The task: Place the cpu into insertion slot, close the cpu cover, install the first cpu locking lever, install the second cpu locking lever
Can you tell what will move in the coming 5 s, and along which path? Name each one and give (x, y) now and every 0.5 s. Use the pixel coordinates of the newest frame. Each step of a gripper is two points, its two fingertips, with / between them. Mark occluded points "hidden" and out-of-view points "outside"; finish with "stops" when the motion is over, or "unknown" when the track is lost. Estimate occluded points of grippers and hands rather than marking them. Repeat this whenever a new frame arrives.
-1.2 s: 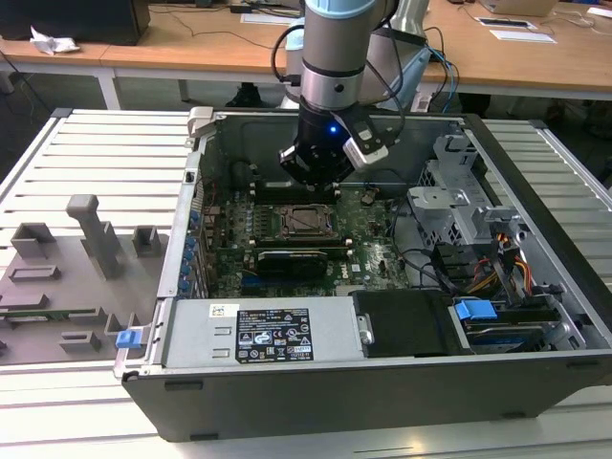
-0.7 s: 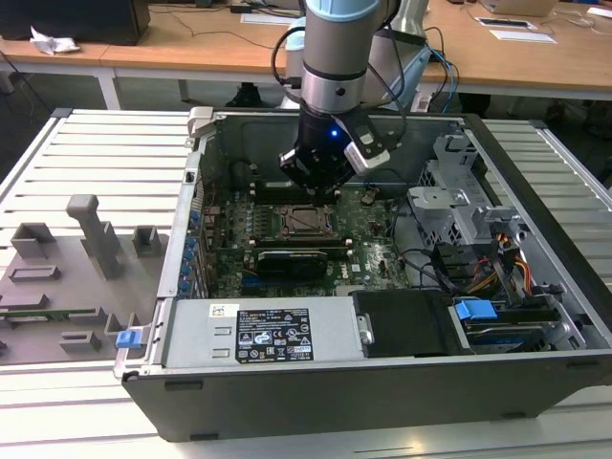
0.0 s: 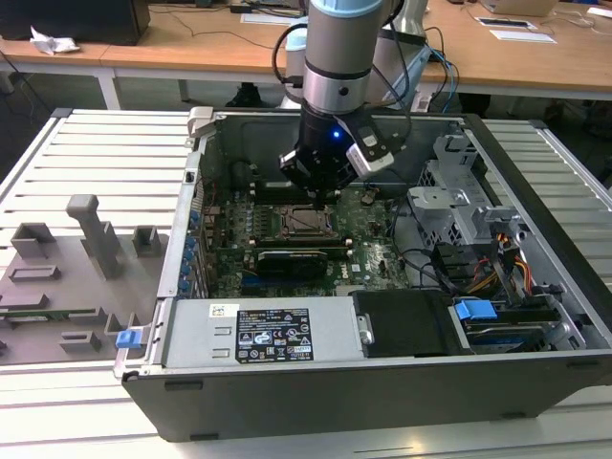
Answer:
metal cpu locking lever: (302, 222) (302, 222) (302, 222) (302, 224) (302, 225) (301, 226) (301, 228) (300, 231) stops
gripper: (319, 209)/(319, 209) (319, 215)/(319, 215) (319, 217)/(319, 218) (317, 222)/(316, 222) (305, 225)/(304, 225) (297, 231)/(296, 231) (290, 233)/(290, 233) (287, 237)/(287, 237) stops

